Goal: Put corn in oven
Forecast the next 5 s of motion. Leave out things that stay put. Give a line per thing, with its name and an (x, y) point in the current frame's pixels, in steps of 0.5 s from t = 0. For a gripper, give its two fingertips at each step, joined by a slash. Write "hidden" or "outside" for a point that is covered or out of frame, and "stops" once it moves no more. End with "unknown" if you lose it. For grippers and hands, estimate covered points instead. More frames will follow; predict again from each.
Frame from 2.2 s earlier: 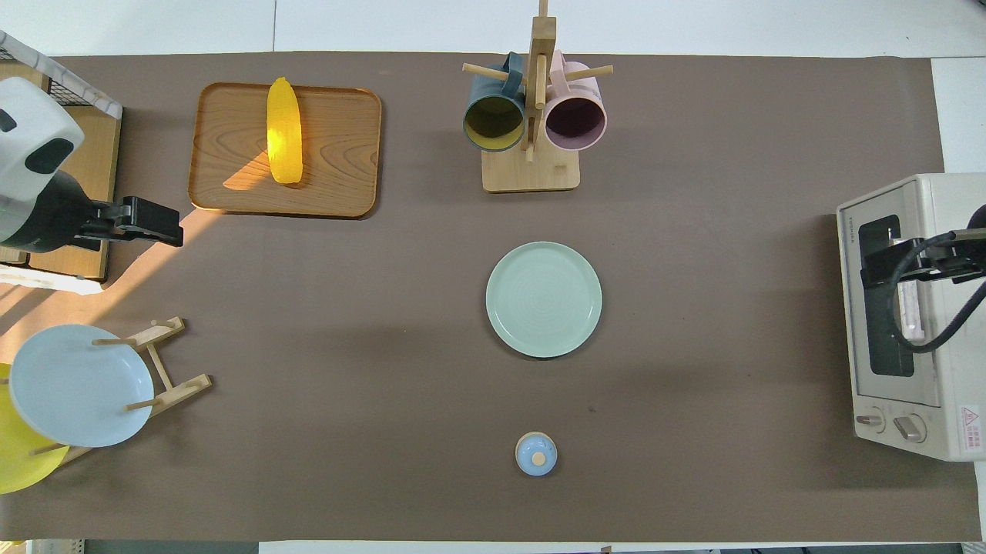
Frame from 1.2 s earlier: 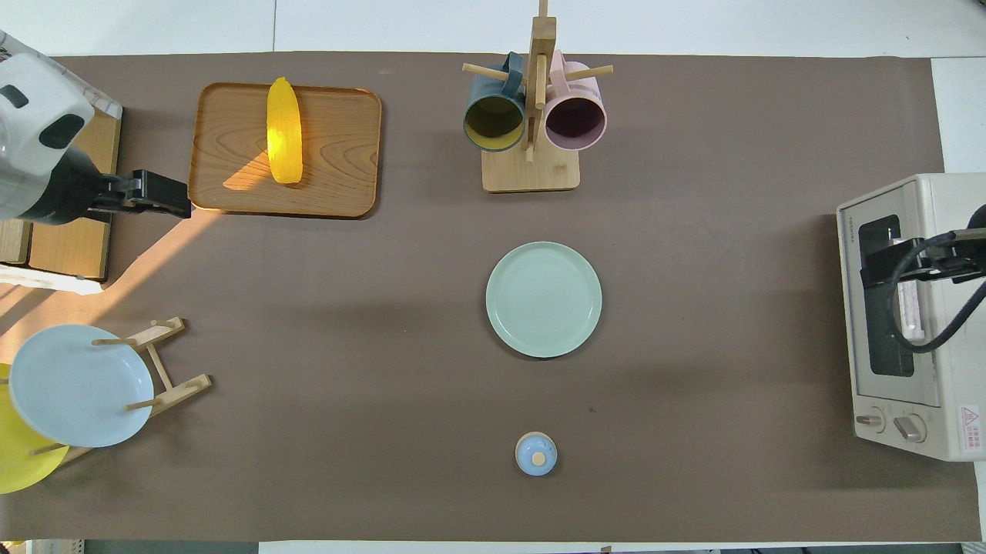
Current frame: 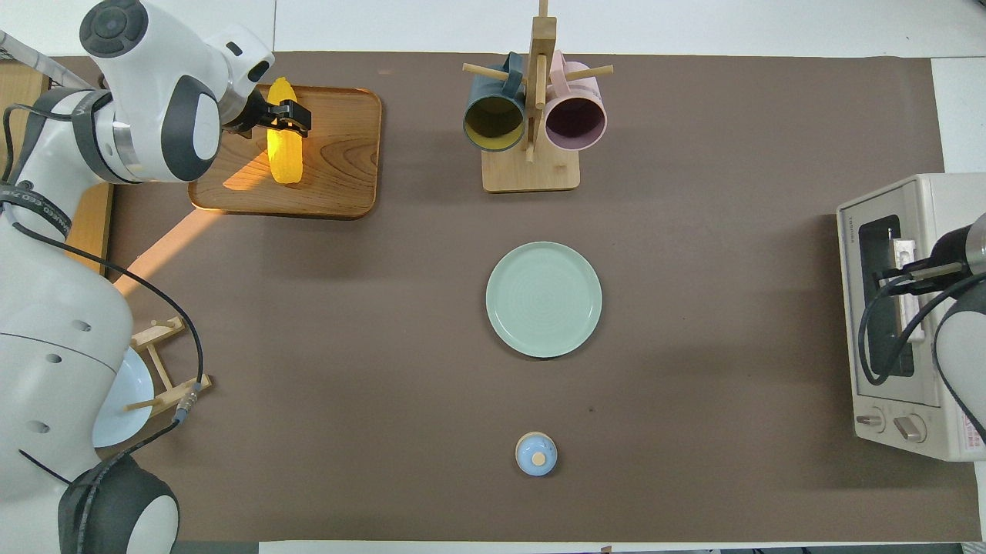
yellow corn cob: (283, 131) (283, 131) (282, 131) (296, 145) (404, 214) (530, 292) (545, 294) stops
toaster oven door with glass window: (887, 292) (887, 292) (887, 292) (887, 292) (863, 294) (833, 296) (804, 300) stops
robot's left gripper: (300, 128)/(248, 129) (301, 130)/(254, 128) (298, 131)/(268, 130) (302, 134)/(268, 138) (436, 239)/(400, 244) (546, 286)/(511, 290) (559, 289)/(527, 292) (554, 271)/(499, 279) (406, 214)/(344, 227) (219, 204)/(147, 207) (187, 262)/(105, 263)
robot's right gripper: (893, 285)/(882, 287) (928, 300)/(927, 300) (915, 303)/(914, 303) (916, 306)/(915, 306) (886, 305)/(886, 305) (804, 303)/(803, 303) (748, 301)/(748, 301) (738, 299)/(737, 299) (700, 266)/(675, 268) (530, 278)/(510, 277) (501, 289)/(482, 288)

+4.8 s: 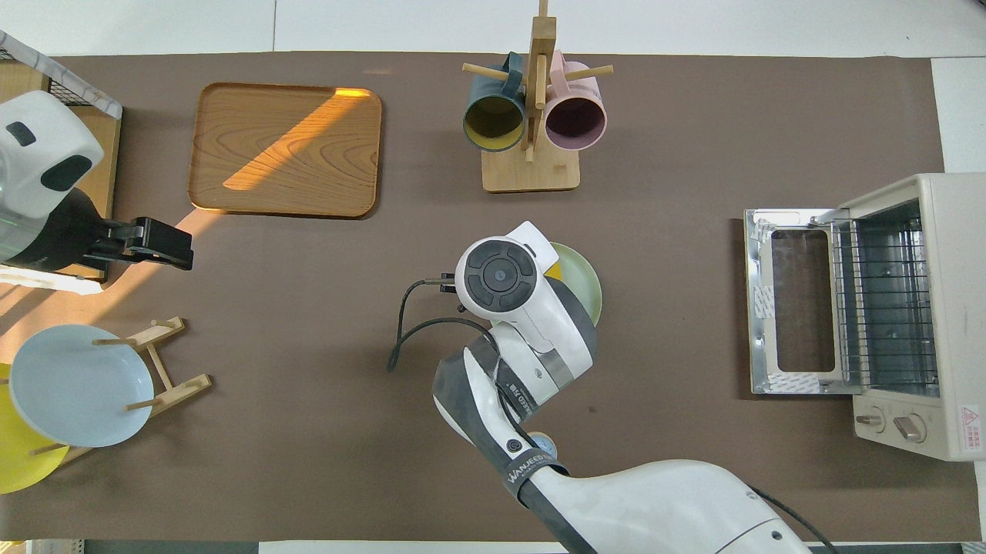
yellow corn cob: (544, 299) (553, 293) (640, 255) (809, 270) hidden (889, 292) (897, 292) hidden (897, 292) stops
pale green plate: (544, 299) (551, 293) (623, 259) (803, 270) hidden (895, 294) (906, 294) hidden (906, 294) stops
robot's right gripper: (496, 289)/(476, 287) (499, 286)/(496, 286) (564, 262)/(562, 262) (727, 259)/(725, 259) (829, 292)/(827, 293) (841, 301)/(839, 301) (858, 298)/(823, 303) (814, 257)/(752, 265) (759, 269)/(718, 272) (732, 276)/(731, 276) (728, 283)/(728, 283)

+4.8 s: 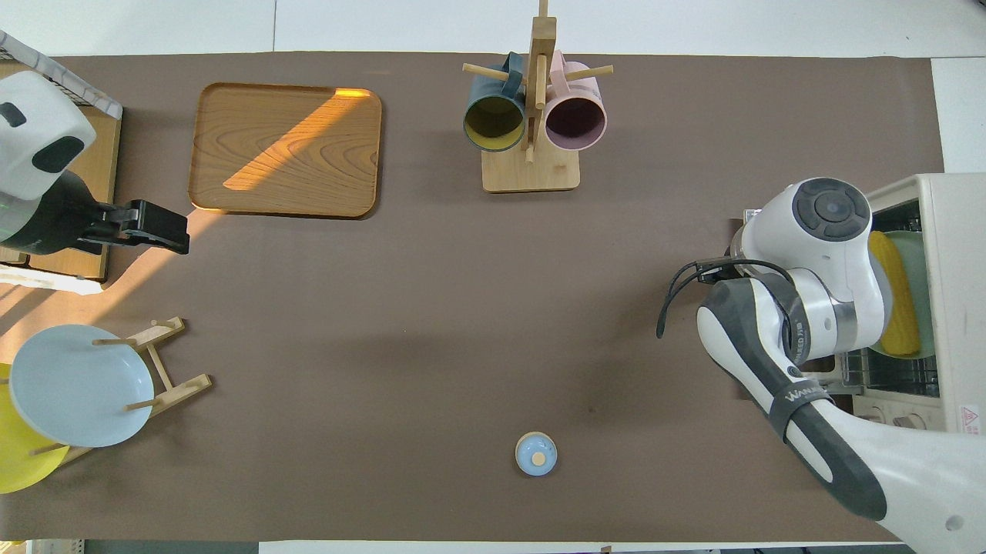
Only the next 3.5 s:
toaster oven door with glass window: (798, 300) (801, 300) (830, 296) (878, 293) (887, 292) stops
robot's right gripper: (724, 279)/(724, 279) (740, 289)/(740, 289) (784, 284)/(783, 284) (902, 279)/(901, 279) (943, 278)/(919, 283) outside/(929, 278) outside/(922, 276) outside/(919, 288)

